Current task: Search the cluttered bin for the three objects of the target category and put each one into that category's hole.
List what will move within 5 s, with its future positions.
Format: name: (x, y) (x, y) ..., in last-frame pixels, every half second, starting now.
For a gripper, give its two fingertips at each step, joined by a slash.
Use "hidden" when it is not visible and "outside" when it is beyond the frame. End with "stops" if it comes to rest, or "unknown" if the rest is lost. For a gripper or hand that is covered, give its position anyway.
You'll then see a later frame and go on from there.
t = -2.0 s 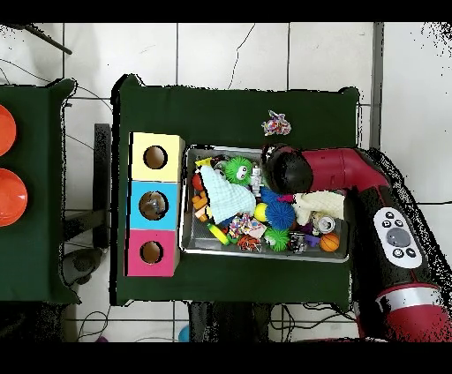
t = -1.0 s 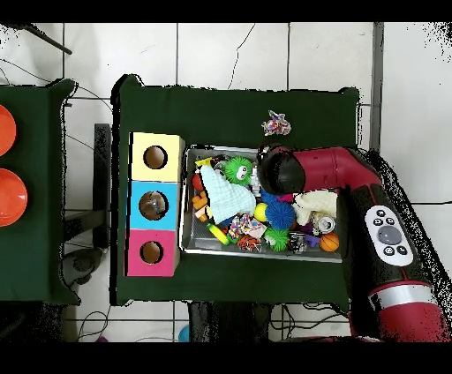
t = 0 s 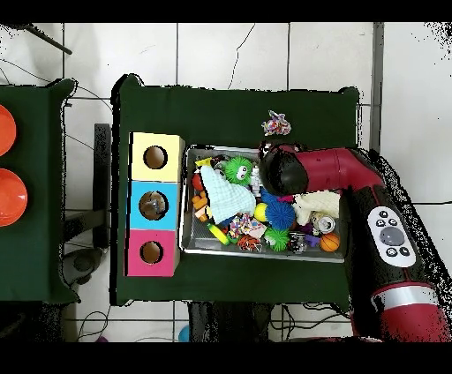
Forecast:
gripper: (273, 142)/(287, 143) (276, 140)/(290, 141) (280, 143)/(294, 144) (280, 144)/(294, 145) (270, 155)/(284, 156) (262, 162)/(276, 163) stops

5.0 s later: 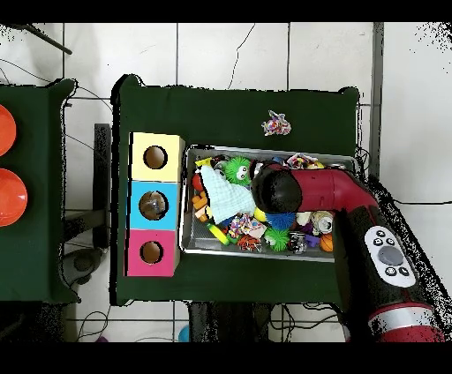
gripper: (263, 164)/(276, 166) (262, 162)/(275, 164) (261, 163)/(275, 166) (268, 164)/(281, 167) (272, 166)/(286, 169) (266, 167)/(279, 169) (264, 168)/(278, 170) (266, 168)/(279, 171) (267, 168)/(281, 170) (268, 167)/(281, 169) (269, 163)/(282, 165)

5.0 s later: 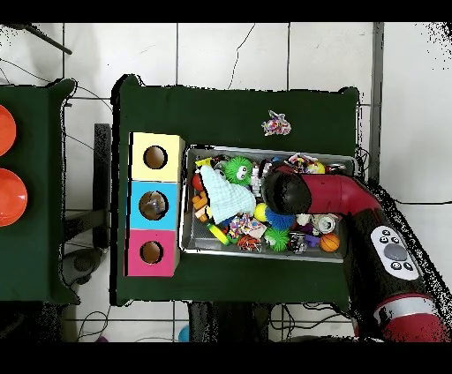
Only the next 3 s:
gripper: (269, 163)/(282, 165) (266, 160)/(279, 163) (260, 159)/(273, 161) (265, 160)/(278, 162) (270, 161)/(283, 163) stops

